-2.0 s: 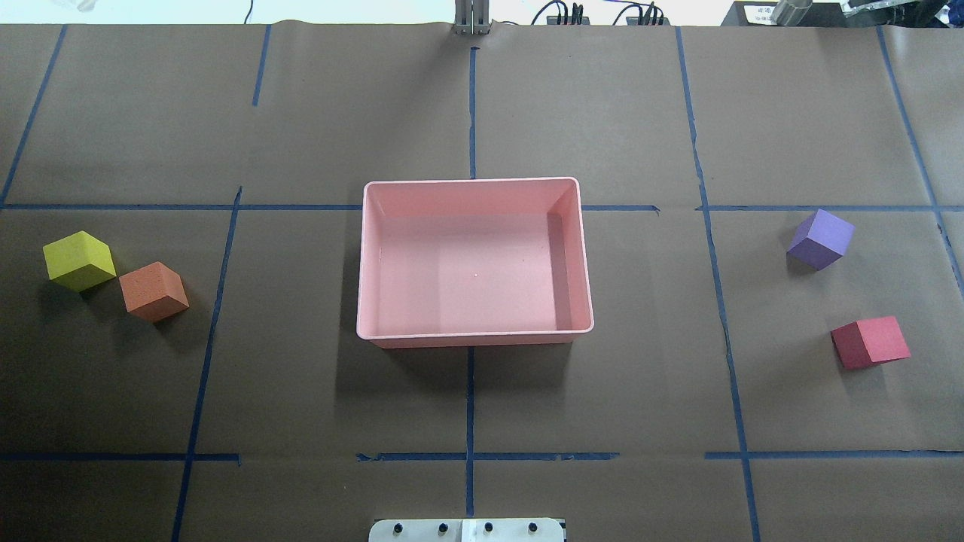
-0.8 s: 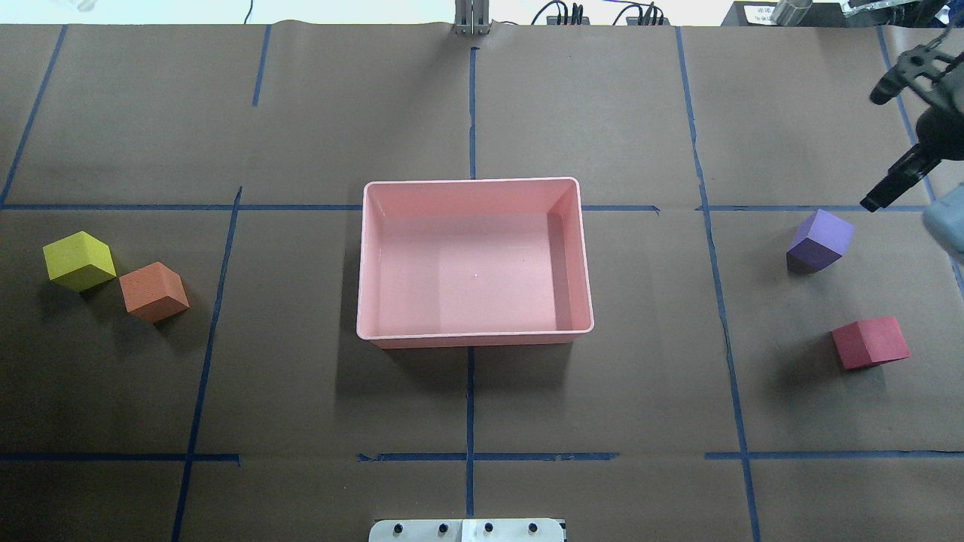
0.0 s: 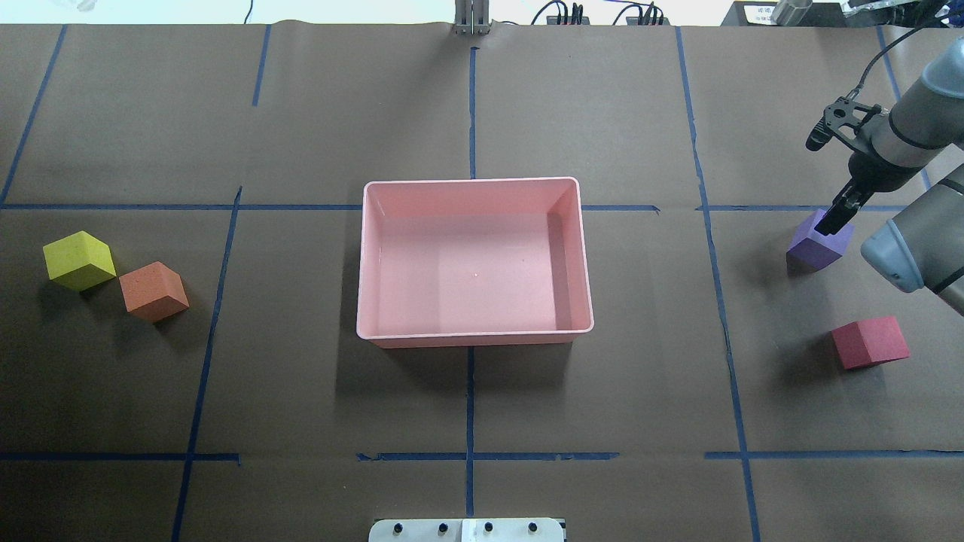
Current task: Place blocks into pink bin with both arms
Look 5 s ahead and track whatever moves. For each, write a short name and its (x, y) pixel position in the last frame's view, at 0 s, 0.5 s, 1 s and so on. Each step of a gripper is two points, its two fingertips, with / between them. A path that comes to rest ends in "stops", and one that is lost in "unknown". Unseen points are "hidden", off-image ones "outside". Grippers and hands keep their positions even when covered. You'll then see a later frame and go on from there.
purple block: (819, 239) (819, 239) (819, 239) (819, 239) (814, 244) (709, 215) (616, 202) (560, 229) (538, 236) stops
robot's left gripper: outside outside outside outside outside outside outside outside outside outside/(39, 230) (16, 263)/(74, 246)
robot's right gripper: (822, 229)/(850, 193) (813, 233)/(841, 197) (812, 246)/(839, 209) (807, 262)/(831, 227) (805, 258)/(821, 234) (723, 210)/(749, 191) (566, 205)/(605, 202) (465, 232)/(512, 240) (471, 225)/(536, 230) (541, 185)/(606, 183) (570, 174)/(634, 170)

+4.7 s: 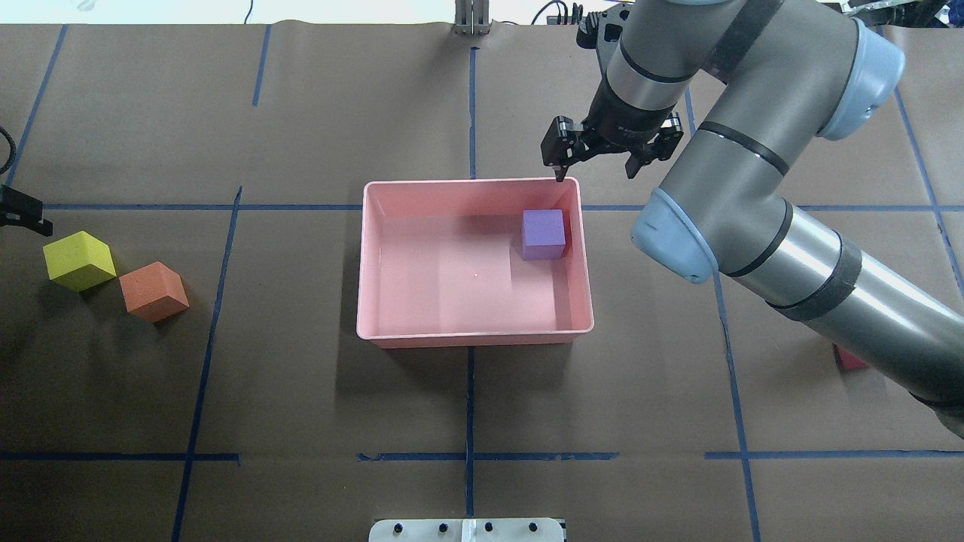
yellow block: (80, 260) (80, 260) (80, 260) (77, 263) (85, 249) (122, 187) (217, 156) (379, 225) (485, 262) (506, 257) (506, 257)
robot's left gripper: outside/(49, 232) (26, 265)/(84, 248) (36, 268)/(93, 251) (47, 276)/(103, 263) (61, 266)/(103, 257) (102, 194)/(136, 187) (225, 162)/(259, 153) (375, 223)/(416, 213) (404, 262)/(466, 252) stops
robot's right gripper: (560, 176)/(625, 173) (573, 174)/(637, 170) (575, 176)/(640, 171) (582, 179)/(646, 174) (596, 187)/(660, 179) (670, 183)/(732, 169) (827, 213)/(882, 189) (943, 285)/outside (939, 306)/outside (879, 316)/(934, 306) (862, 334)/(916, 322)

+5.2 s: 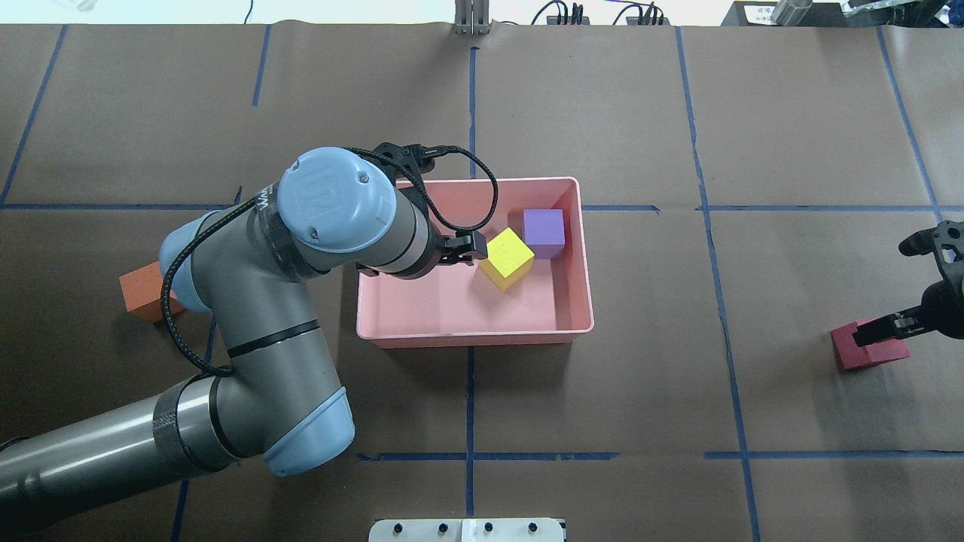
red block: (869, 342) (869, 342) (835, 330) (714, 268) (643, 282) (573, 297) (523, 309) stops
robot's left gripper: (405, 266)/(467, 256) (401, 267)/(462, 258) (342, 279)/(404, 284) (239, 264)/(297, 287) (139, 270)/(191, 300) (102, 296)/(162, 308) (107, 307)/(170, 292) (110, 309)/(171, 292) (119, 303)/(179, 288) (121, 303)/(175, 292) (125, 297)/(174, 290)
robot's right gripper: (858, 341)/(911, 329) (843, 349)/(892, 336) (805, 326)/(838, 317) (689, 265)/(727, 262) (560, 257)/(605, 259) (503, 282)/(572, 286) (504, 282)/(574, 285) (514, 284)/(583, 287) (521, 286)/(591, 288) (524, 286)/(593, 288) (529, 280)/(598, 282)

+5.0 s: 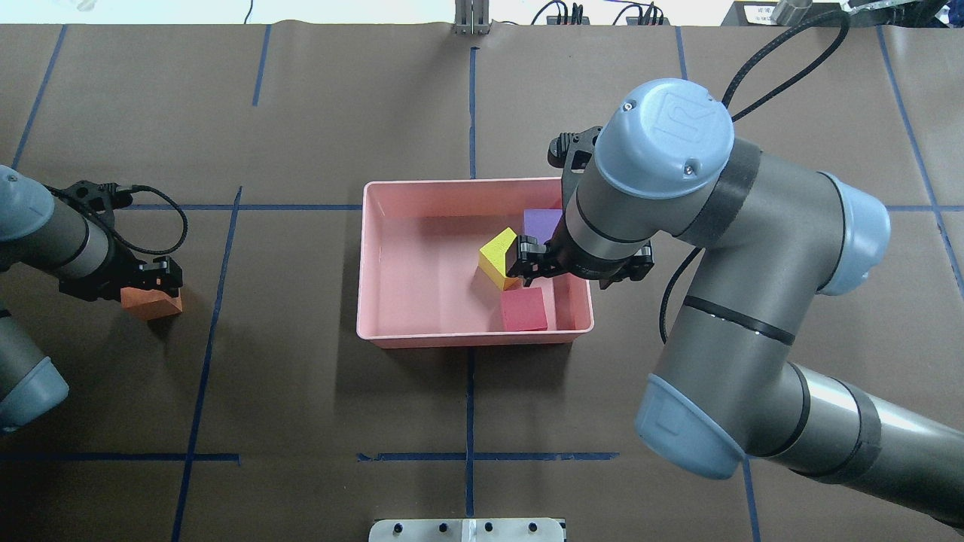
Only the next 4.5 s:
orange block: (151, 294) (164, 277) (237, 224) (304, 198) (415, 246) (413, 295) stops
robot's left gripper: (127, 296)/(175, 288) (155, 259)/(196, 253) (221, 209)/(260, 203) (319, 198)/(361, 189) (392, 246)/(445, 237) (318, 245)/(383, 244) (127, 168)/(190, 185) outside outside outside
robot's right gripper: (531, 277)/(600, 279) (564, 246)/(633, 243) (608, 224)/(676, 219) (725, 198)/(787, 181) (875, 200)/(931, 176) outside outside outside outside outside

